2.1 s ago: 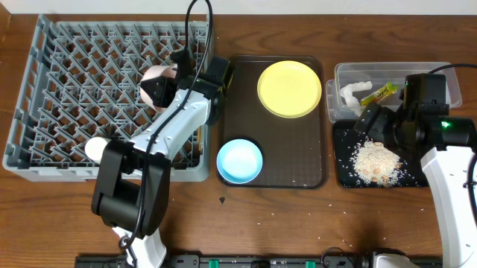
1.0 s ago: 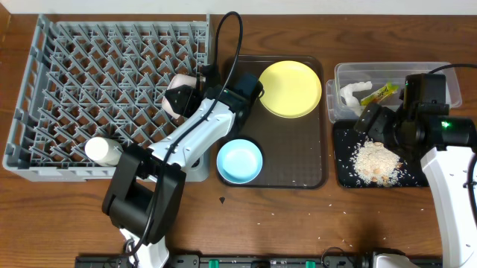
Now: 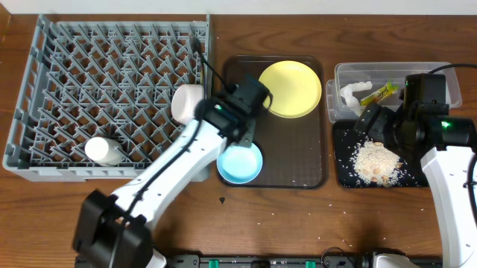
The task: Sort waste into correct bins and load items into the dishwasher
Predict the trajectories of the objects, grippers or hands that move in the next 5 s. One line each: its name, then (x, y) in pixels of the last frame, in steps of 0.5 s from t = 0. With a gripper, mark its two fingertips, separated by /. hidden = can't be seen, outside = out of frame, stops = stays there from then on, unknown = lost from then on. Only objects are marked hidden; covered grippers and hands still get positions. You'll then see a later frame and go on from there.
light blue bowl: (239, 161) (249, 158) (259, 154) (259, 154) (256, 156) hidden (127, 86) (132, 89) (141, 89) (145, 91) (157, 99)
robot's left gripper: (233, 133)/(234, 134) (273, 157)/(275, 157) (236, 133)/(251, 137) (233, 155)/(242, 157) (235, 153)/(236, 153) (161, 105)/(162, 105) (106, 84)/(107, 84) (118, 87)/(119, 87) (128, 85)/(129, 86) (134, 86)/(135, 86) (139, 90)/(154, 94)

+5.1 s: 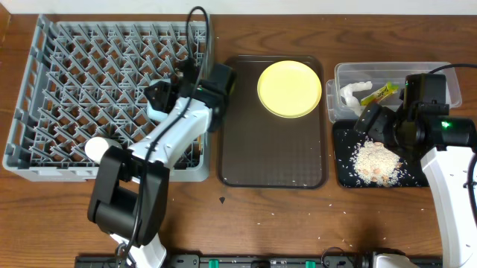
yellow plate: (289, 89) (289, 89) (289, 89) (289, 106) (289, 127) (290, 127) (295, 128) (300, 130) (279, 116) (230, 64) (151, 73)
robot's left gripper: (145, 91)/(162, 97) (202, 86)/(226, 92) (255, 103)/(275, 105) (260, 115)/(270, 116) (255, 120)/(256, 121) (242, 105)/(256, 105) (253, 127)/(265, 128) (269, 129)/(270, 129) (252, 117)/(253, 117) (192, 69)/(193, 69) (93, 80)/(94, 79)

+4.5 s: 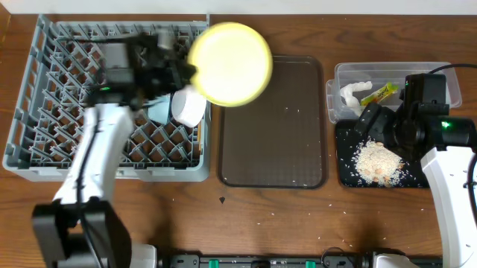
yellow plate: (230, 64) (151, 73) (91, 81) (103, 86) (106, 89) (119, 87) (127, 89) stops
robot's left gripper: (192, 69)/(193, 69) (93, 80)/(94, 79) (55, 106)/(56, 105) (67, 98)/(69, 97) (68, 94)/(70, 94) (77, 85)/(78, 85) (101, 80)/(108, 80) (101, 97)/(136, 92) (128, 130)/(166, 125) (113, 118)/(155, 114) (125, 149)/(163, 148)

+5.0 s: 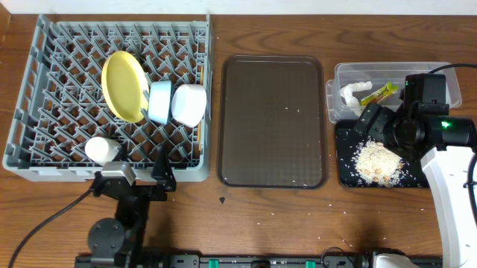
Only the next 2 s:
robot's left gripper: (125, 149)/(163, 148) (140, 154)/(173, 152) stops

